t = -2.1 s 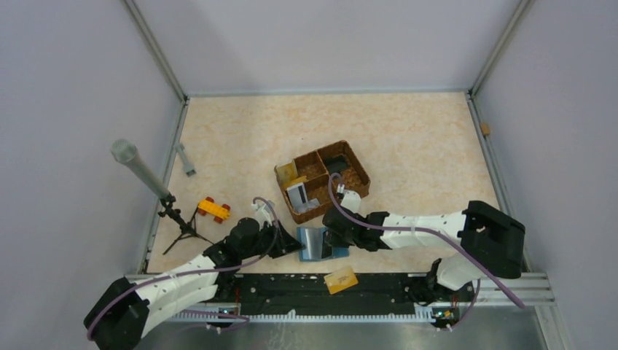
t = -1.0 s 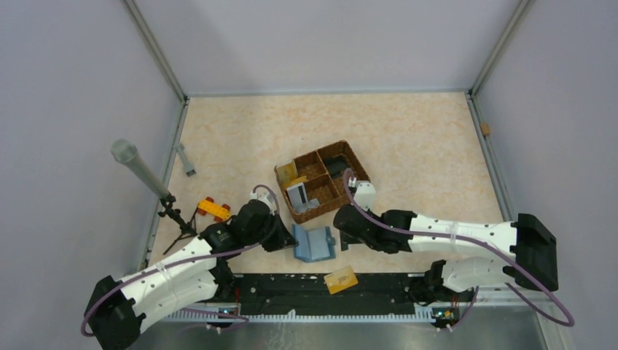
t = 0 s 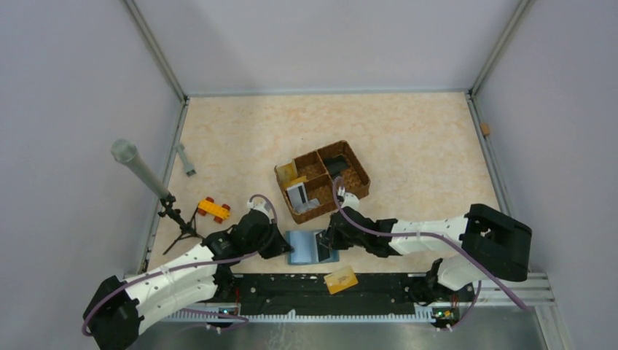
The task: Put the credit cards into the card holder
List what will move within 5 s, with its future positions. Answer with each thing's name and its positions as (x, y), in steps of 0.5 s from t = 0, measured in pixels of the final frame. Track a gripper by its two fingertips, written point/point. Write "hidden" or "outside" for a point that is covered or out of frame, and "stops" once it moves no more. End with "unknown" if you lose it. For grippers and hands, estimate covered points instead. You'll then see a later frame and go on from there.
black credit card: (323, 247) (323, 247) (320, 246) (317, 246) (314, 245) (311, 245) (312, 245) (315, 245) (312, 245) (306, 246) (300, 248)
robot's right gripper: (322, 240)/(322, 240) (322, 242)/(322, 242) (319, 240)/(319, 240) (314, 240)/(314, 240) (311, 240)/(311, 240) (307, 238)/(307, 238) (308, 237)/(312, 238) (311, 242)/(321, 241) (311, 244)/(318, 243) (302, 246)/(309, 245) (303, 246)/(305, 246)

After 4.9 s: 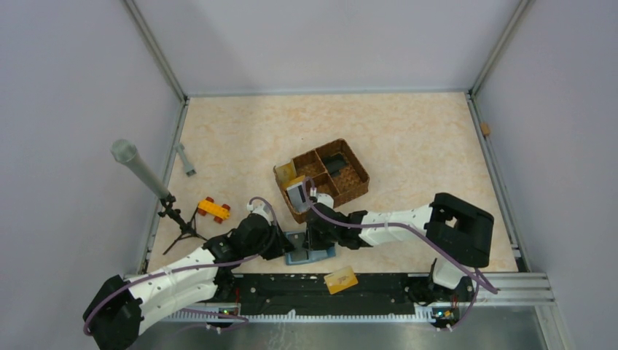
robot's left gripper: (291, 250)/(296, 248) (280, 246)/(296, 240) (269, 232)/(292, 227) (265, 213)/(289, 208) (265, 199)/(288, 195) (252, 207)/(275, 198) (259, 219)/(280, 211) stops
robot's right gripper: (303, 246)/(305, 246) (302, 242)/(307, 241) (317, 245)/(321, 245) (320, 245)/(327, 244) (313, 214)/(329, 209) (304, 188)/(320, 172) (296, 192)/(303, 172) (295, 194)/(300, 174) (293, 187)/(297, 172) (292, 182)/(293, 177) (292, 182)/(292, 182)

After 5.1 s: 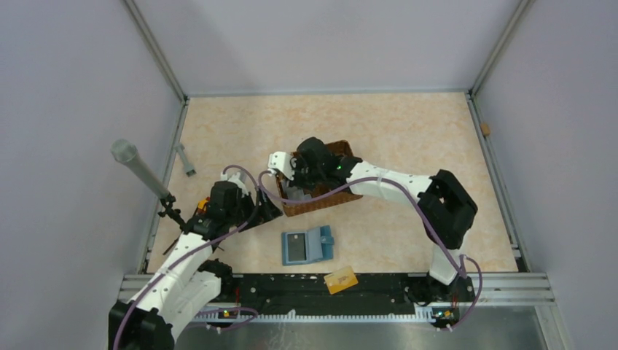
silver card with black stripe: hidden hidden (306, 220) (306, 239) (299, 246) stops
robot's left gripper: (260, 220)/(281, 212) (262, 212)/(281, 208) (290, 215)/(303, 222) (307, 233)/(307, 233) (298, 243)/(298, 243) (299, 243)/(299, 243) (300, 245)/(300, 245) (298, 246)/(298, 246) (300, 247)/(300, 247) stops
robot's right gripper: (293, 182)/(293, 182) (299, 172)/(299, 171) (307, 215)/(307, 215) (309, 230)/(311, 220) (321, 239)/(339, 232) (315, 242)/(333, 240) (327, 243)/(327, 243) stops

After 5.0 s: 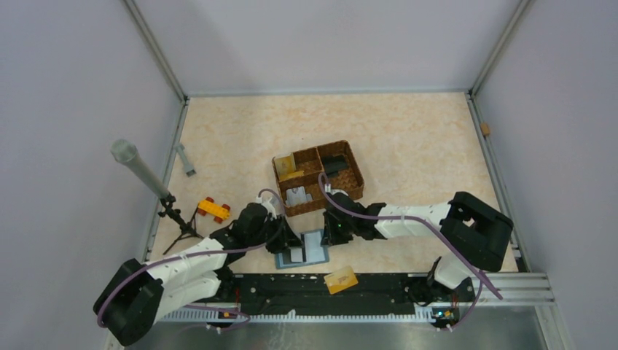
silver card with black stripe: (297, 248) (296, 249) (298, 251) (301, 253) (299, 250) (299, 246) (301, 246) (303, 247) (307, 246) (313, 244) (316, 242)
robot's left gripper: (298, 246)/(303, 244) (291, 247)/(301, 243) (294, 250)/(303, 247) (297, 250)/(300, 249) (298, 247)/(298, 247) (295, 243)/(295, 243) (300, 243)/(300, 243) (293, 242)/(300, 239) (302, 247)/(308, 245) (305, 245)/(314, 243) (288, 238)/(303, 233)

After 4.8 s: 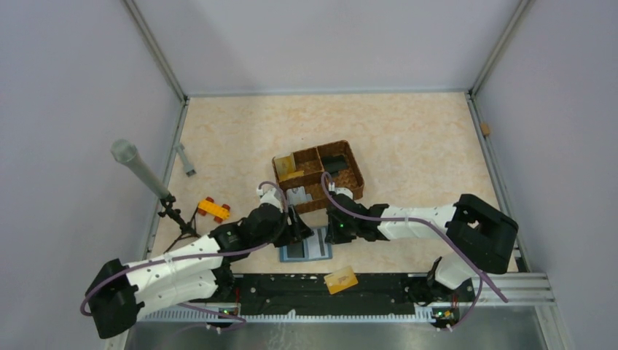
robot's left gripper: (297, 236)/(312, 232) (277, 240)/(291, 235) (277, 247)/(283, 244) (280, 249)/(282, 248) (281, 249)/(283, 248) (285, 248)/(290, 246) (289, 247)/(291, 246) (291, 245)/(291, 245) (290, 240)/(290, 240) (284, 243)/(284, 243) (282, 245)/(282, 245)
robot's right gripper: (328, 240)/(328, 240) (328, 239)/(329, 239) (328, 239)/(329, 239) (328, 239)/(329, 239) (328, 238)/(329, 238) (329, 237)/(330, 237) (328, 237)/(329, 237) (328, 236)/(329, 236) (339, 234)/(355, 233) (331, 232)/(340, 230) (320, 242)/(327, 240)

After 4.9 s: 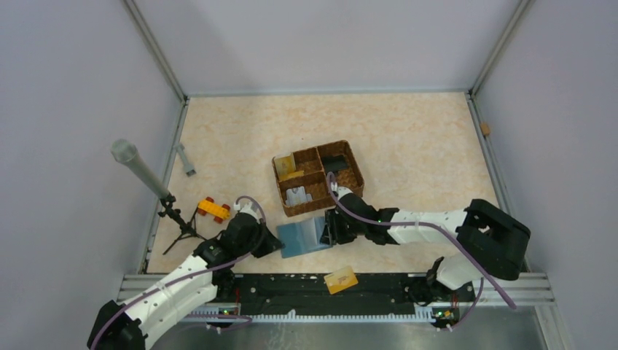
robot's left gripper: (282, 245)/(282, 245) (282, 245)/(282, 245) (283, 245)/(283, 245) (283, 245)/(283, 245) (283, 245)/(283, 245) (283, 244)/(283, 244) (267, 239)/(281, 232) (251, 219)/(274, 209) (258, 194)/(280, 185) (272, 197)/(285, 191) (279, 193)/(284, 191)
robot's right gripper: (321, 240)/(328, 239) (312, 238)/(318, 236) (313, 235)/(328, 230) (312, 231)/(321, 228) (311, 236)/(319, 233) (292, 238)/(297, 236) (280, 241)/(290, 236) (288, 197)/(307, 184) (293, 167)/(309, 146) (284, 167)/(293, 144) (286, 166)/(294, 144)

